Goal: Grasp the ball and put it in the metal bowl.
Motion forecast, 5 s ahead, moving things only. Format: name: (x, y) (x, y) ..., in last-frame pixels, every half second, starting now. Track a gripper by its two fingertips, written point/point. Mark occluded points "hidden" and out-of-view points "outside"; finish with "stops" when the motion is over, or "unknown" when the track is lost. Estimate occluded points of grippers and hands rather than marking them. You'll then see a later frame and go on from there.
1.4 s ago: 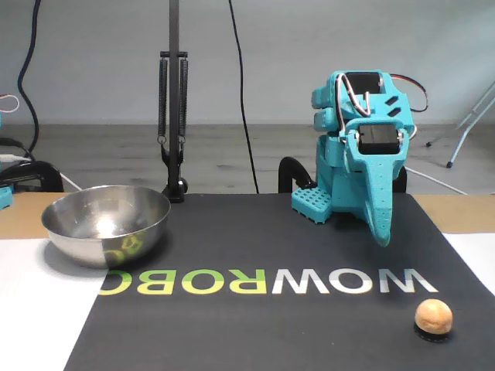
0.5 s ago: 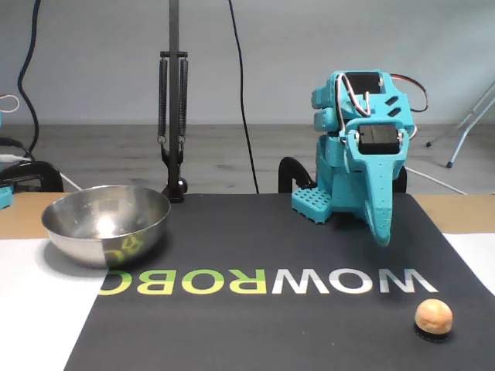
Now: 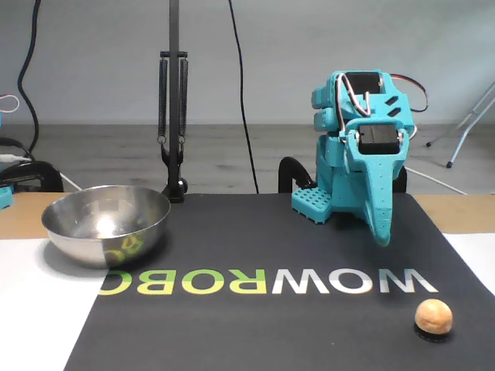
gripper: (382, 241)/(382, 241) (382, 241)/(382, 241) (382, 241)/(382, 241) (382, 241)/(382, 241) (384, 241)/(384, 241) (384, 241)/(384, 241) (384, 241)/(384, 241) (383, 243)/(383, 243) (389, 214)/(389, 214) (392, 185)/(392, 185) (394, 193)/(394, 193)

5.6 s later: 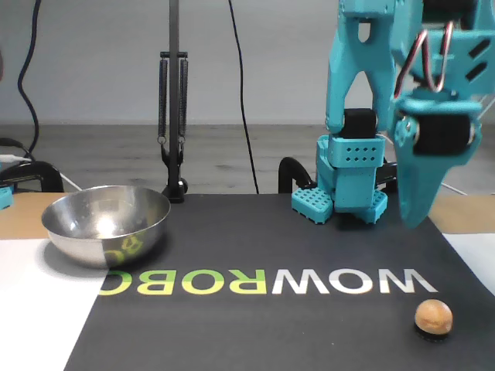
gripper: (410, 227)/(410, 227) (414, 231)/(414, 231) (419, 238)/(419, 238) (429, 253)/(429, 253) (431, 262)/(431, 262) (437, 270)/(437, 270) (433, 277)/(433, 277) stops

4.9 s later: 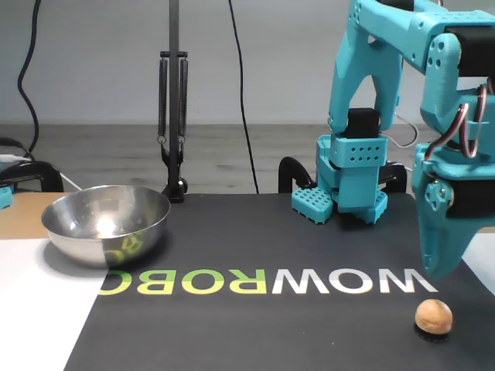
gripper: (433, 277)/(433, 277) (432, 279)/(442, 291) (430, 280)/(440, 293) (425, 280)/(434, 293) (427, 284)/(445, 308) (424, 284)/(444, 312) (424, 284)/(444, 312) (426, 288)/(447, 315) (426, 288)/(447, 315) (422, 286)/(451, 327) (424, 287)/(454, 328)

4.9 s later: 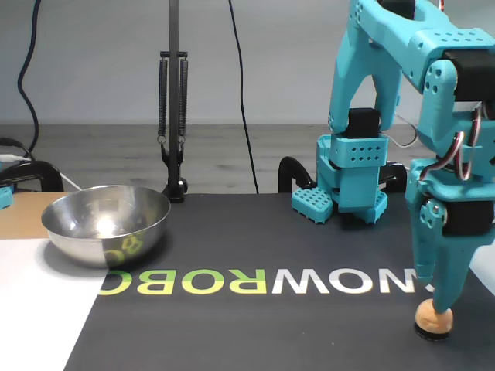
orange ball with black base: (434, 319) (434, 319) (433, 317) (433, 315) (436, 315) (437, 314) (435, 313) (432, 309) (430, 295) (431, 276) (429, 260)
gripper: (424, 287)/(454, 328) (423, 291)/(453, 332) (417, 301)/(445, 344) (419, 302)/(448, 346) (425, 302)/(455, 345) (425, 302)/(452, 341) (424, 302)/(452, 341) (418, 302)/(443, 341) (422, 284)/(448, 320) (419, 266)/(445, 298) (417, 252)/(441, 283)

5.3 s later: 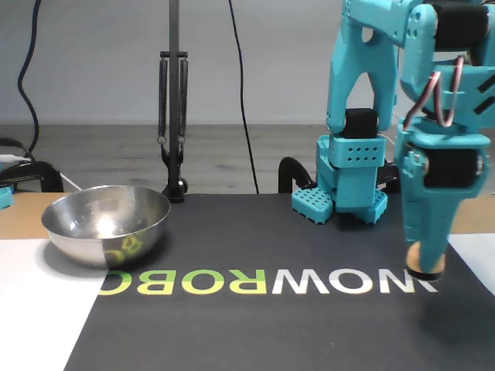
orange ball with black base: (425, 260) (388, 261) (346, 259) (311, 252) (283, 239) (260, 215) (226, 195) (198, 189) (173, 181) (149, 182) (125, 191)
gripper: (411, 252)/(433, 283) (379, 252)/(388, 283) (342, 250)/(338, 279) (311, 246)/(295, 274) (280, 237)/(255, 259) (264, 203)/(233, 220) (232, 191)/(193, 202) (203, 182)/(157, 189) (180, 179)/(132, 185) (169, 186)/(121, 193) (136, 189)/(87, 192)

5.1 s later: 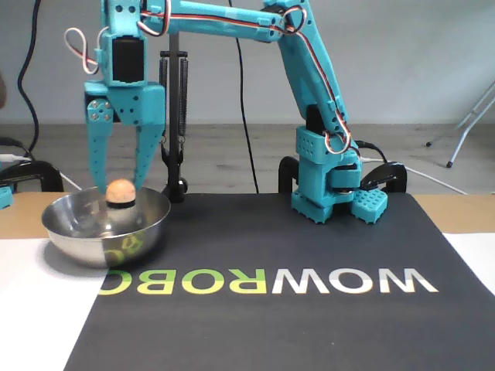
orange ball with black base: (121, 193) (113, 196) (112, 196) (108, 211) (96, 235) (91, 240) (109, 235) (125, 231) stops
gripper: (133, 191)/(83, 195) (124, 194)/(76, 196) (124, 194)/(75, 196) (124, 193)/(75, 196) (124, 191)/(60, 195) (124, 193)/(75, 196) (124, 191)/(123, 191) (143, 192)/(143, 192) (205, 179)/(205, 179) (282, 191)/(282, 191) (365, 200)/(365, 200)

